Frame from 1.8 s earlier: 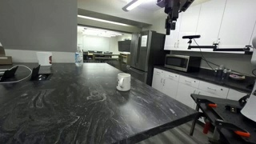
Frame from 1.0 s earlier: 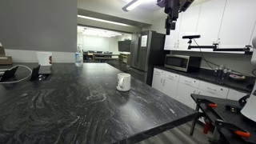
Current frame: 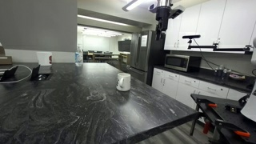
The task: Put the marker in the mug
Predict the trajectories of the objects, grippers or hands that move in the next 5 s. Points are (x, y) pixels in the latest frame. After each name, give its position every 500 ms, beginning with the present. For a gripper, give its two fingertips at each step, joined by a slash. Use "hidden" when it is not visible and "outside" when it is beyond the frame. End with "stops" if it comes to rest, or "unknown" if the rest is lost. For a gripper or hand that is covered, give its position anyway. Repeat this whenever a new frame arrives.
gripper: (157, 41)/(161, 40) (145, 48)/(152, 49) (136, 56)/(145, 57) (128, 64)/(137, 64) (125, 71)/(134, 71) (122, 77)/(131, 78) (120, 81)/(129, 83) (122, 82)/(129, 83) (125, 82)/(127, 82) (125, 79)/(127, 79) (127, 70)/(129, 70)

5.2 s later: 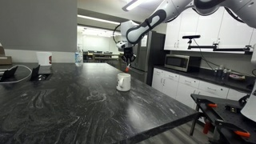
marker with orange cap: (128, 67) (132, 64) (133, 65) (132, 66) (130, 66) (127, 68) (124, 69) (125, 79) stops
gripper: (128, 66)/(130, 66) (132, 61)/(134, 61) (133, 61)/(136, 61) (132, 62)/(135, 62) (130, 61)/(132, 61) (126, 62)/(128, 62) (124, 63)/(126, 63) (119, 62)/(127, 63) (124, 60)/(136, 62) (132, 59)/(144, 58) (127, 50)/(140, 50)

